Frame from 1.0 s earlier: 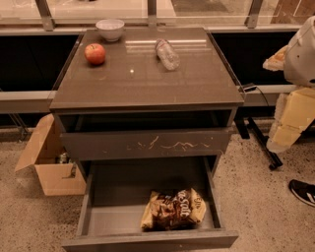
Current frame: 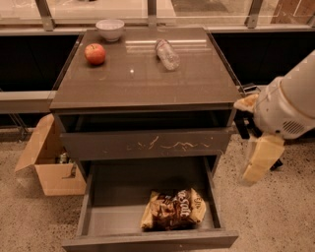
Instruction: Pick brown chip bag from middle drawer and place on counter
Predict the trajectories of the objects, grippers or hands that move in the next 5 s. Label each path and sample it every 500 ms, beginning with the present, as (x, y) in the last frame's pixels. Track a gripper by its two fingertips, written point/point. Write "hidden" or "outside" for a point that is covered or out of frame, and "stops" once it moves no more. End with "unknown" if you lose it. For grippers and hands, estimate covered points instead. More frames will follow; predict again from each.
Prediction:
brown chip bag: (173, 210) (173, 210) (173, 210) (173, 210) (173, 210) (173, 210) (173, 211) (174, 211) (177, 210) (181, 199) (184, 188)
robot gripper with yellow fingers: (235, 105)/(245, 183) (216, 127)/(223, 199) (196, 149)/(201, 216) (193, 156)/(197, 217) (188, 169)/(192, 222) (185, 174)/(188, 222) (183, 176)/(187, 220) (180, 185)/(183, 214) (180, 198)/(182, 207) (184, 188)/(186, 195) (188, 177)/(190, 184)

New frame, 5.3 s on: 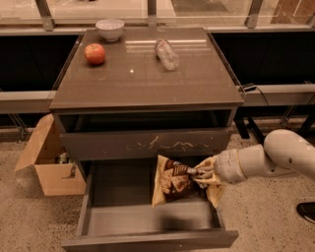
brown chip bag: (187, 181) (185, 161) (185, 150) (178, 123) (170, 89) (172, 64) (175, 50) (175, 56) (175, 64) (177, 67) (181, 71)
robot gripper with yellow fingers: (190, 170)/(192, 177) (189, 147)/(192, 153) (191, 133)/(194, 140) (187, 103)/(191, 112) (183, 65)/(187, 76) (184, 41)/(187, 52) (185, 30)/(188, 40) (184, 39)/(187, 48) (184, 47)/(186, 57) (187, 44)/(187, 61) (197, 29)/(189, 68)

